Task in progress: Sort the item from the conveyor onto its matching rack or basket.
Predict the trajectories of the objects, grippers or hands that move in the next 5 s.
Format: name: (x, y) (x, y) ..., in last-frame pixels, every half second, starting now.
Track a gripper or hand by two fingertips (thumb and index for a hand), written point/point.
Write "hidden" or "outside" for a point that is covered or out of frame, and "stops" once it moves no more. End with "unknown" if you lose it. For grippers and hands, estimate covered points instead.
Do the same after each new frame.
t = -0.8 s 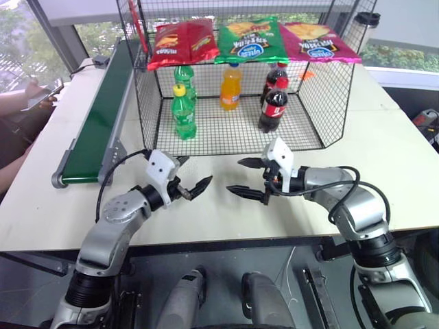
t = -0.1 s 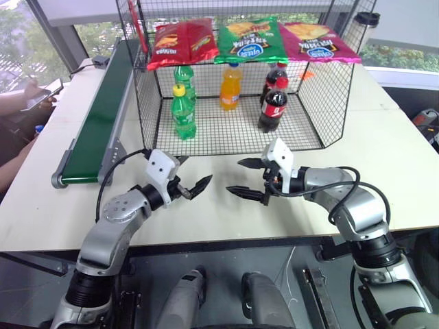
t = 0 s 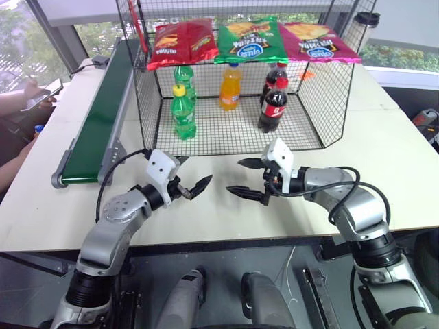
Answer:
orange soda bottle with blue cap: (48, 145) (48, 145) (93, 58) (106, 53) (99, 67) (88, 89) (77, 111) (60, 137) (63, 142) (143, 142) (205, 151)
left gripper: (189, 156)/(213, 175) (189, 156)/(212, 175) (161, 143)/(190, 161) (124, 130)/(158, 145) (109, 132)/(144, 145) (73, 137)/(113, 145) (46, 147)/(88, 151) (51, 150)/(90, 149) (61, 147)/(96, 146) (138, 148)/(169, 156) (198, 156)/(225, 172)
right gripper: (237, 162)/(226, 188) (237, 162)/(226, 188) (234, 159)/(223, 186) (229, 159)/(219, 186) (227, 158)/(217, 185) (227, 157)/(217, 185) (226, 156)/(217, 185) (226, 156)/(217, 184) (227, 157)/(217, 185) (227, 147)/(215, 176) (226, 138)/(212, 168)
hand on the right: (38, 134)/(45, 137) (38, 134)/(45, 137) (89, 38)/(98, 49) (60, 20)/(84, 29) outside outside outside outside outside outside outside

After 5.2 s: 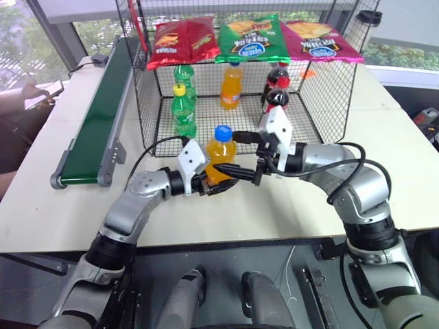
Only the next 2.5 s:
orange soda bottle with blue cap: (221, 157) (224, 153) (229, 142) (238, 117) (237, 114) (233, 113)
left gripper: (213, 162)/(239, 180) (217, 158)/(244, 176) (204, 152)/(232, 170) (175, 143)/(201, 159) (176, 148)/(204, 162) (177, 147)/(204, 162)
right gripper: (225, 136)/(212, 166) (226, 138)/(213, 160) (230, 128)/(217, 146) (239, 103)/(227, 114) (244, 96)/(226, 105) (257, 96)/(233, 110)

